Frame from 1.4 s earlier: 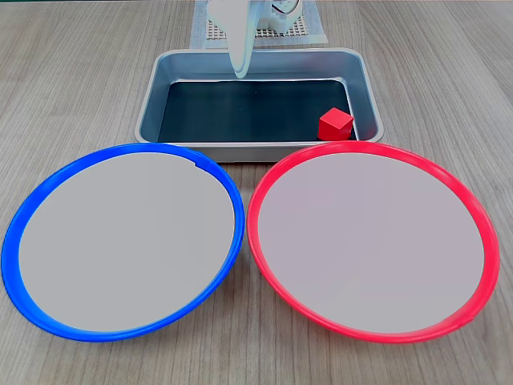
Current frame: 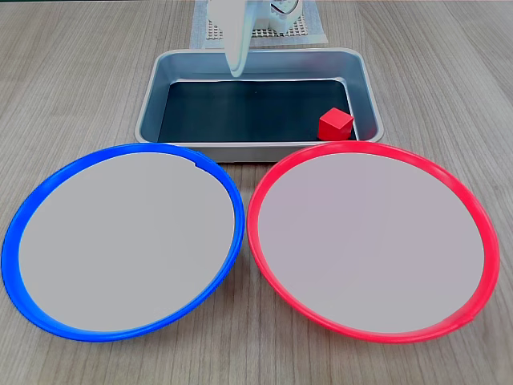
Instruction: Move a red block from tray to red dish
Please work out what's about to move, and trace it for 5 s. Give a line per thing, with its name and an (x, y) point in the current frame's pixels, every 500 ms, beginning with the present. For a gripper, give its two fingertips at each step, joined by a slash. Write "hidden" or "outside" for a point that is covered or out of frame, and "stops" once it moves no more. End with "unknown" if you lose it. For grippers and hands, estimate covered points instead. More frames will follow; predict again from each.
red block: (335, 126) (335, 126) (335, 126) (335, 126) (335, 126) (333, 128) (331, 130) (331, 132) (337, 124) (363, 79) (398, 178)
white robot gripper: (236, 77)/(234, 71) (250, 57)/(257, 52) (268, 60)/(284, 55) (290, 94)/(317, 91) (311, 106)/(341, 101) (307, 118)/(337, 111) (309, 133)/(338, 121) (313, 142)/(341, 128) (321, 134)/(348, 119) (340, 94)/(386, 79) (318, 141)/(406, 132)

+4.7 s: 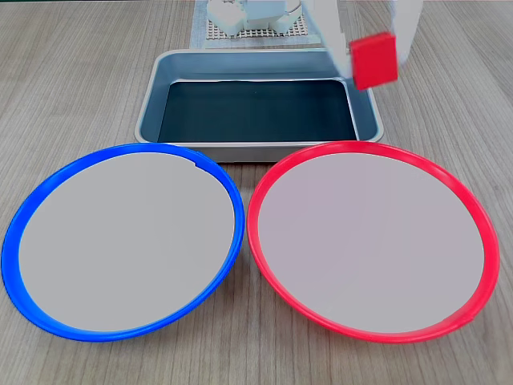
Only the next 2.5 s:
red block: (374, 61) (414, 257) (396, 256) stops
white robot gripper: (348, 78)/(402, 63) (298, 183)/(409, 178) outside (232, 46)/(229, 36) (251, 72)/(249, 66) (255, 78)/(253, 71)

